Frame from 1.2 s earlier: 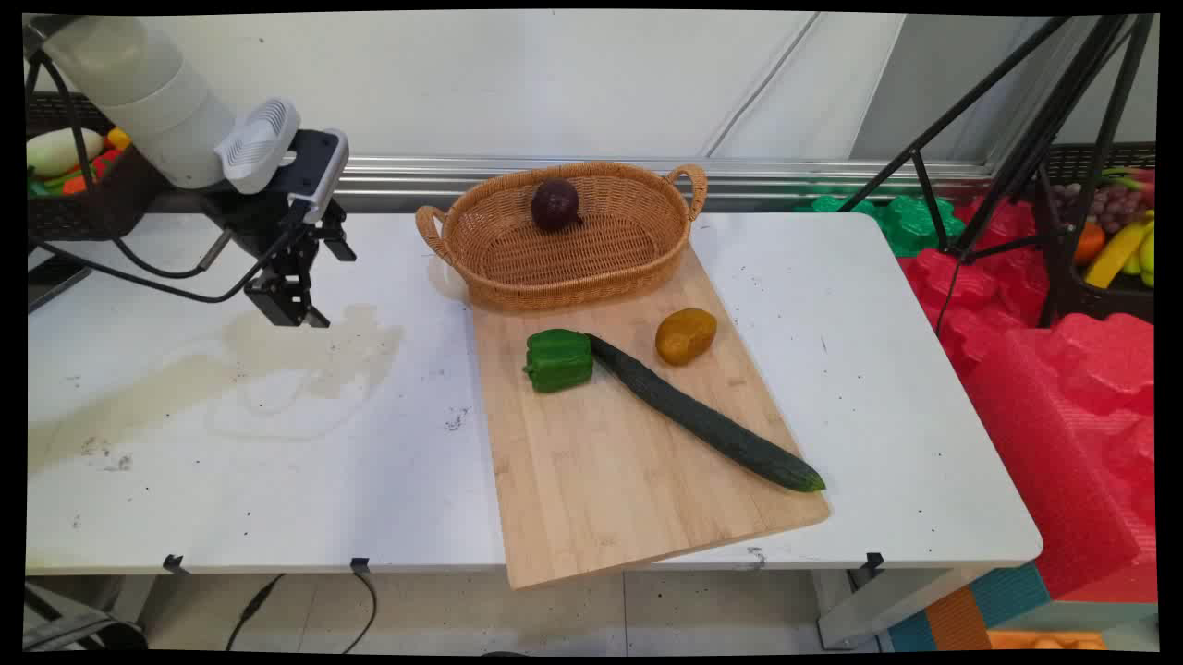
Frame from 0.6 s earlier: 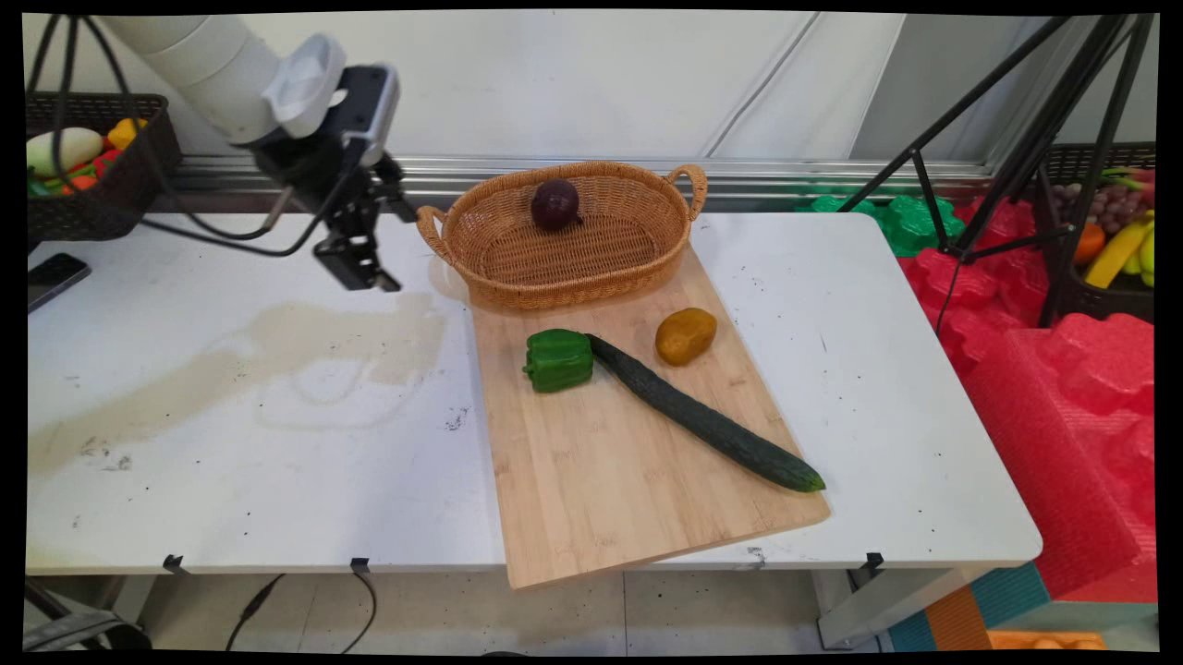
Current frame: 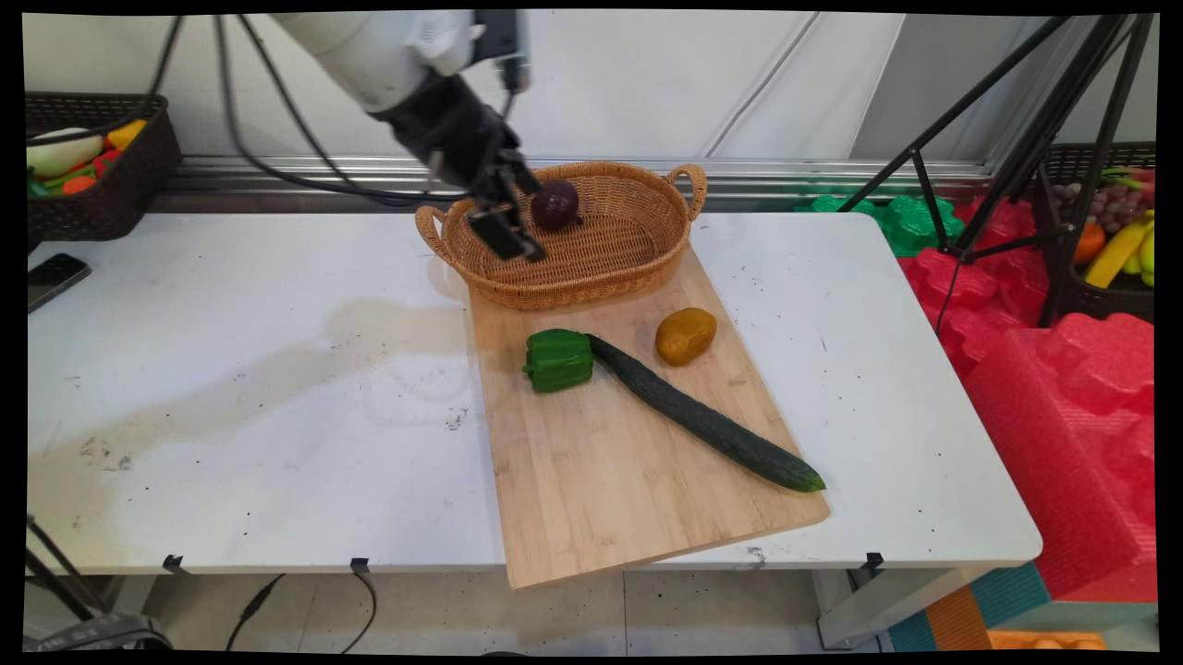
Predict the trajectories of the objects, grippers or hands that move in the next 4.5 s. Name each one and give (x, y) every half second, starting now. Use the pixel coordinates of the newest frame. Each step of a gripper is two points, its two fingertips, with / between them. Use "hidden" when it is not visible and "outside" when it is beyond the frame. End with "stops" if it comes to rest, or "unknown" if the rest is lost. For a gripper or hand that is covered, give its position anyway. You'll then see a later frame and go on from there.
yellow-brown potato: (686, 336) (686, 336) (686, 336) (686, 336) (685, 336) (685, 318) (686, 273) (660, 243) (633, 212) (616, 192)
black robot gripper: (538, 255)/(538, 190) (603, 282)/(594, 220) (669, 309)/(650, 250) (700, 335)/(674, 282) (702, 350)/(677, 307) (700, 333)/(681, 301) (698, 291)/(680, 260) (668, 261)/(654, 230) (638, 231)/(628, 199) (617, 211)/(610, 179)

